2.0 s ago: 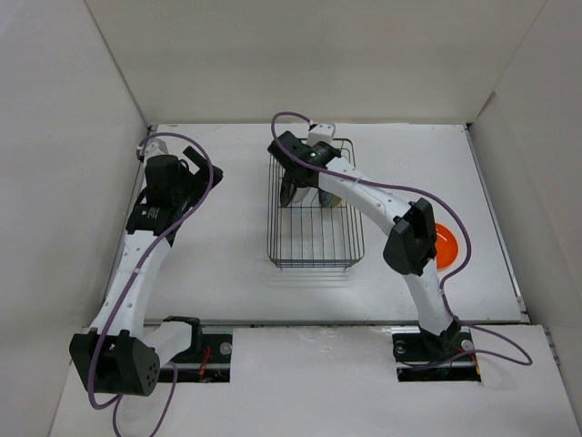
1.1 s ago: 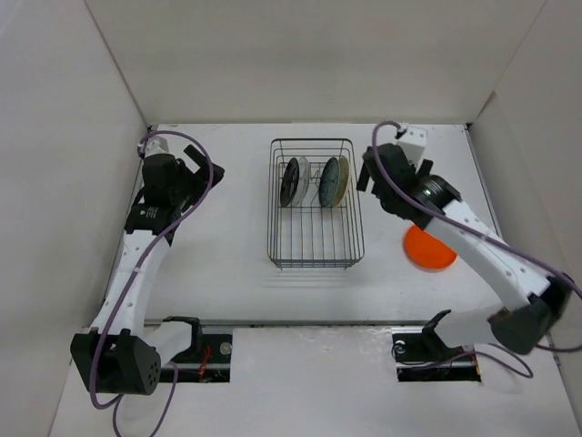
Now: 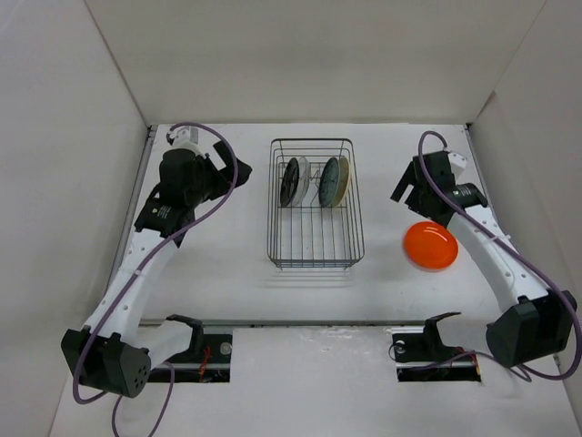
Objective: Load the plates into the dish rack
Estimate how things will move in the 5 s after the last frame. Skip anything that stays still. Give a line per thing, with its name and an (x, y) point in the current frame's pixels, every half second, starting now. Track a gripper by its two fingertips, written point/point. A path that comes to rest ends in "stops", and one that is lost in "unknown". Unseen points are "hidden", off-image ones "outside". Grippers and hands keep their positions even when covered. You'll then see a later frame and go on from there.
orange plate: (430, 245) (430, 245) (430, 245) (430, 245) (430, 245) (430, 245) (430, 244) (429, 245) (429, 245) (421, 228) (413, 218)
robot's left gripper: (222, 180)/(249, 167) (224, 184)/(251, 172) (231, 187)/(258, 176) stops
robot's right gripper: (401, 197)/(431, 212) (421, 205)/(449, 221) (446, 209)/(469, 227) (447, 210)/(469, 224) (449, 215)/(468, 227) (434, 221)/(452, 230) (441, 227)/(452, 231) (444, 231)/(450, 234) (442, 233)/(453, 237) (448, 235)/(448, 235) (437, 224)/(437, 224)

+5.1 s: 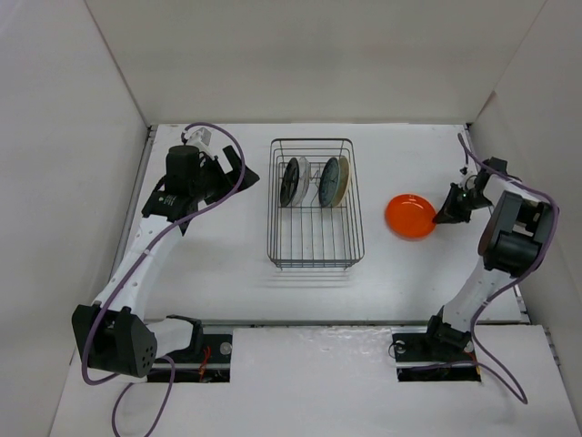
orange plate: (411, 216) (439, 175) (438, 144) (404, 145) (359, 148) (336, 150) hidden (324, 161) (323, 163) (320, 166) (315, 171)
robot's left gripper: (231, 187)/(257, 176) (231, 188)/(257, 177) (228, 187)/(255, 176) (222, 189)/(250, 176) (215, 187)/(243, 174) (209, 187)/(237, 172) (208, 189)/(237, 174) (207, 189)/(235, 173) stops
robot's right gripper: (435, 221)/(435, 221) (460, 184)/(460, 184) (461, 157)/(461, 157) (429, 151)/(429, 151) (379, 158)/(379, 158) (359, 155)/(359, 155) (351, 158)/(351, 158) (344, 159)/(344, 159) (341, 163)/(341, 163) (337, 166)/(337, 166) (331, 166)/(337, 166)

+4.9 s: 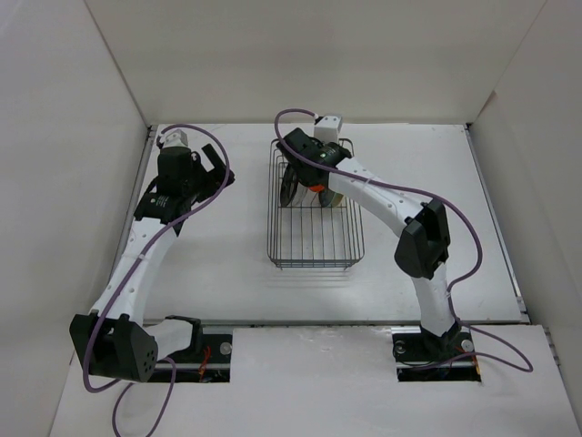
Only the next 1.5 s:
orange plate: (316, 167) (311, 182) stops
robot's left gripper: (203, 189)/(231, 173) (201, 189)/(230, 173) (197, 186)/(226, 170) (172, 179)/(203, 160)
robot's right gripper: (334, 166)/(335, 166) (326, 165)/(342, 167) (345, 152)/(383, 154) (419, 169)/(461, 172)

